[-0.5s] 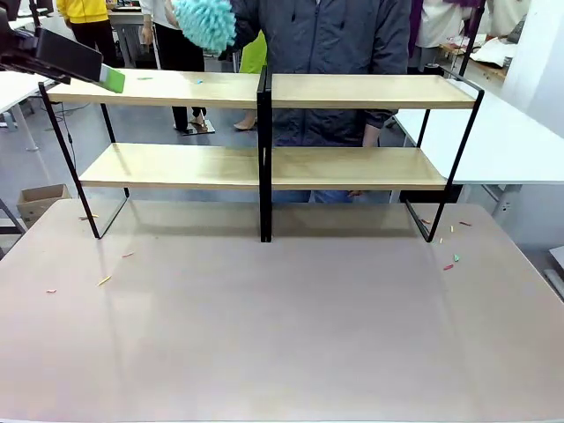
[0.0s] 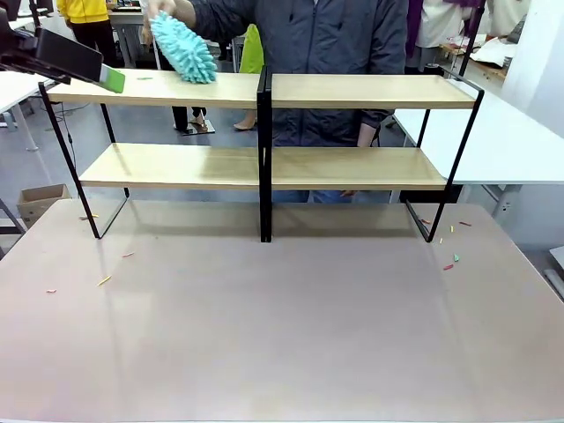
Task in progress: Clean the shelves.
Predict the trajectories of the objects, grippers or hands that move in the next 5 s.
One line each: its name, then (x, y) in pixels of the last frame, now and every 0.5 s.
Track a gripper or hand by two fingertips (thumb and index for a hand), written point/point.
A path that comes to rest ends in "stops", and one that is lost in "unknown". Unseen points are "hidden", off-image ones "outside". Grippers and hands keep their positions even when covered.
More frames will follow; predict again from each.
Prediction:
turquoise fluffy duster: (182, 47) (151, 45) (120, 43) (155, 52) (236, 69) hidden hidden hidden hidden hidden (280, 194)
turquoise duster with plastic handle: hidden hidden hidden hidden hidden (463, 124) (375, 222) (382, 248) (387, 261) (391, 274) (394, 282)
green paper scrap: (144, 78) (111, 154) (77, 230) (56, 276) stops
blue paper scrap: (199, 82) (137, 180) (75, 278) (38, 337) stops
hand on the left: (165, 13)/(148, 26) (140, 12)/(125, 21) (116, 11)/(102, 16) (134, 32)/(121, 36) (208, 115)/(200, 122) (244, 191)/(240, 199) (244, 191)/(241, 200) (255, 190)/(252, 199) (265, 186)/(262, 195) (274, 183)/(271, 191) (280, 181)/(277, 189)
hand on the right: (351, 185)/(342, 195) (349, 183)/(343, 193) (348, 181)/(343, 191) (348, 180)/(344, 190) (347, 184)/(343, 194) (346, 188)/(343, 197) (355, 185)/(350, 194) (360, 186)/(355, 196) (366, 186)/(360, 195) (373, 185)/(366, 195) (377, 185)/(369, 195)
robot's left gripper: (122, 88)/(76, 79) (122, 88)/(76, 79) (122, 88)/(76, 79) (122, 88)/(76, 79) (105, 86)/(63, 78) (29, 122)/(34, 140) (79, 193)/(107, 226) (86, 194)/(112, 232) stops
robot's right gripper: outside outside outside outside outside (507, 227)/(510, 230) (446, 245)/(446, 249) (450, 282)/(451, 286) (461, 270)/(466, 287) (513, 222)/(523, 232) (516, 269)/(543, 243)

